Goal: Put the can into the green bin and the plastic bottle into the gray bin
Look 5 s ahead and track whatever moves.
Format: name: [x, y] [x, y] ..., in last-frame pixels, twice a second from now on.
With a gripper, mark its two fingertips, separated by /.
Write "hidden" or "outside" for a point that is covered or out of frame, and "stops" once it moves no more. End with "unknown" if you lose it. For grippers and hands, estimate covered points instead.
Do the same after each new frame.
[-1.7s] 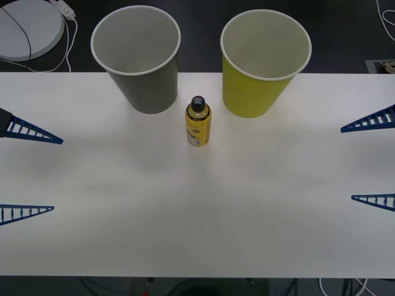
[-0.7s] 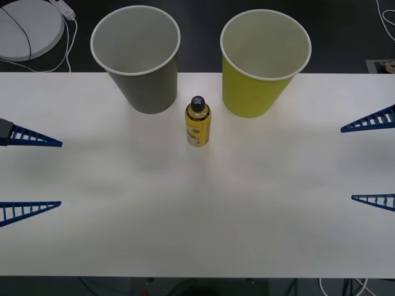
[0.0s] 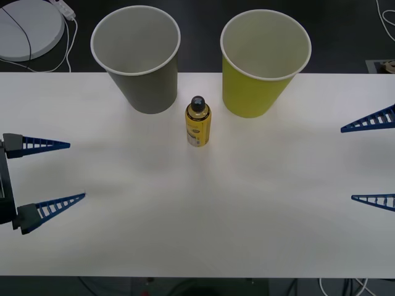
robot's left gripper: [84, 194]/[70, 148] [102, 185]/[82, 145] [118, 181]/[94, 144] [130, 173]/[105, 140] [141, 167]/[115, 137] [162, 165]/[136, 135] [177, 159]/[152, 130] [185, 153]/[160, 125] [190, 148]/[165, 120] [196, 141]/[171, 114] [205, 138]/[180, 111]

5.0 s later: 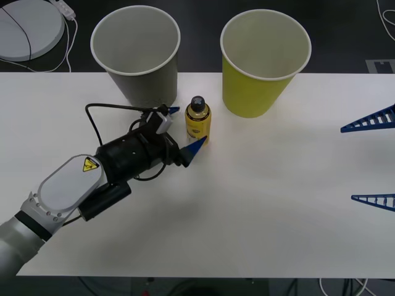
robot's left gripper: [205, 138]/[180, 111] [212, 136]/[188, 109] [215, 131]/[191, 104] [218, 130]/[193, 103] [223, 130]/[198, 103] [224, 129]/[199, 102] [216, 120]/[207, 110] [215, 119]/[207, 111] [215, 116]/[207, 108] [212, 116]/[204, 108] [207, 118]/[199, 110]

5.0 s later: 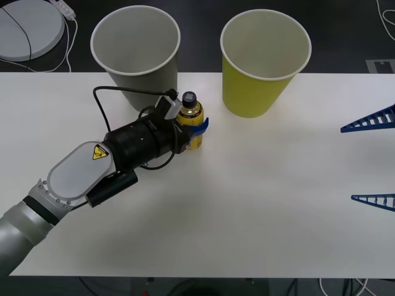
yellow plastic bottle with black cap: [191, 122] [183, 126] [168, 127] [153, 127] [138, 127] [122, 126] [108, 125] [91, 124] [73, 122] [58, 115] [50, 98]
robot's left gripper: [207, 118]/[199, 110] [199, 122]/[191, 114] [189, 126]/[181, 118] [177, 128]/[168, 120] [154, 121]/[144, 113] [140, 119]/[129, 113] [122, 120]/[111, 113] [102, 124]/[90, 116] [88, 118]/[76, 109] [81, 113]/[70, 103] [73, 97]/[64, 87]

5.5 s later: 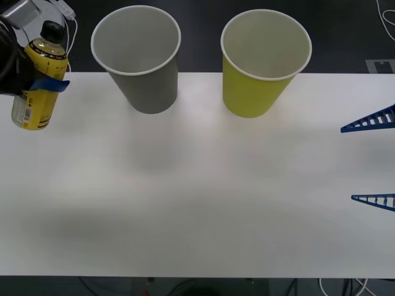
yellow plastic bottle with black cap: [41, 79] [48, 57] [64, 41] [85, 27] [104, 16] [120, 11] [133, 8] [132, 28] [132, 56] [139, 51] [137, 70]
robot's left gripper: [68, 82]/[59, 71] [76, 62]/[69, 51] [87, 44]/[80, 33] [111, 33]/[104, 22] [130, 15]/[123, 5] [150, 12]/[143, 2] [154, 13]/[147, 3] [161, 25]/outside [161, 25]/outside [154, 27]/outside [138, 38]/[119, 1]

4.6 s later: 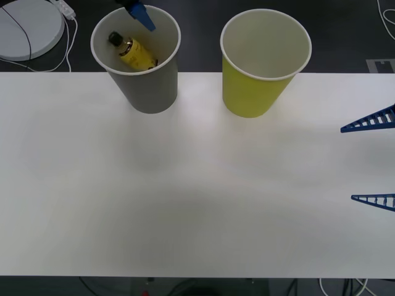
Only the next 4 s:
yellow plastic bottle with black cap: [136, 54] [138, 73] stops
robot's left gripper: [151, 28]/outside [135, 41]/[116, 4] [125, 57]/[107, 19] [121, 81]/[103, 42] [116, 112]/[105, 70] [98, 141]/[95, 92] [85, 176]/[86, 119] [90, 196]/[92, 135] [94, 196]/[97, 136]

